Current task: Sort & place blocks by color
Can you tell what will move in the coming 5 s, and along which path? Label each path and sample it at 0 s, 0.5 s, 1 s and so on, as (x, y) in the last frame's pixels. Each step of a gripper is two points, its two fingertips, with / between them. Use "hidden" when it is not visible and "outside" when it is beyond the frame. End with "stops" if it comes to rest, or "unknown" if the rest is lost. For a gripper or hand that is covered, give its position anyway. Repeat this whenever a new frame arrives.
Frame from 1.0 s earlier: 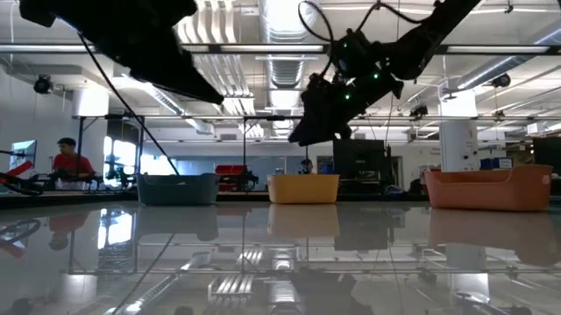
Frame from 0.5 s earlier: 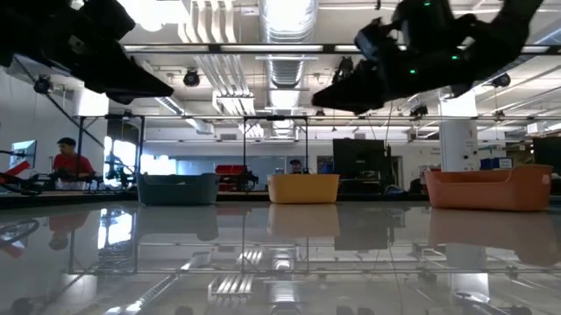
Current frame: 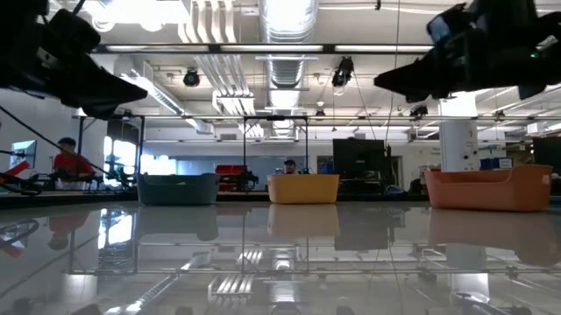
robot's left gripper: (143, 93)/(143, 93) (136, 87)/(136, 87) (136, 95)/(136, 95) (138, 107)/(138, 107) (138, 117)/(138, 117) (137, 127)/(137, 127) (137, 134)/(137, 134) (136, 140)/(136, 140) (135, 147)/(135, 147) (133, 154)/(133, 154) (131, 163)/(131, 163)
robot's right gripper: (374, 80)/(371, 82) (418, 66)/(415, 67) (436, 78)/(435, 79) (439, 102)/(437, 103) (438, 109)/(437, 111) stops

